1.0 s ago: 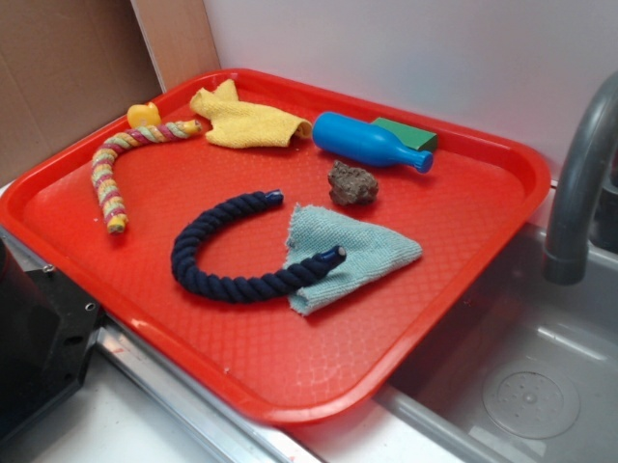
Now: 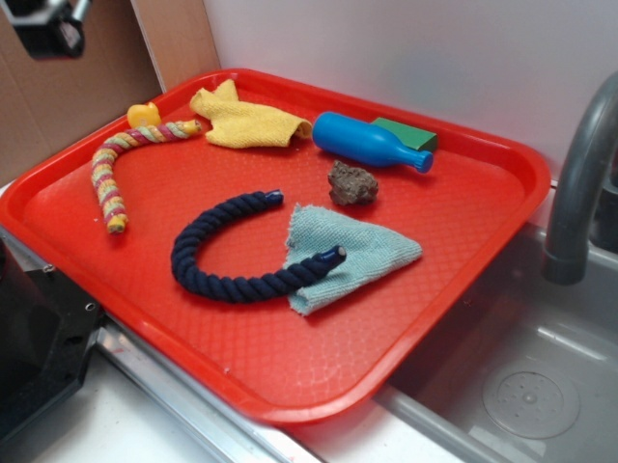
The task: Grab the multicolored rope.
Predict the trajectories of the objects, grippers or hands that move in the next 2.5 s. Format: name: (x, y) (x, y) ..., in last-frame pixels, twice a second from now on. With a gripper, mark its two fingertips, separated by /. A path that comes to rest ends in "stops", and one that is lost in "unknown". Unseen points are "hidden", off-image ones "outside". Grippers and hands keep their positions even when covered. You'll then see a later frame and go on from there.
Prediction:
multicolored rope: (120, 154) (118, 156) (117, 158) (118, 151) (122, 137) (126, 125)
robot's right gripper: outside/(62, 52) (49, 140)/(121, 128) (63, 187)/(129, 179) (82, 196)/(143, 192) (98, 196)/(127, 196) (129, 91)/(153, 95)

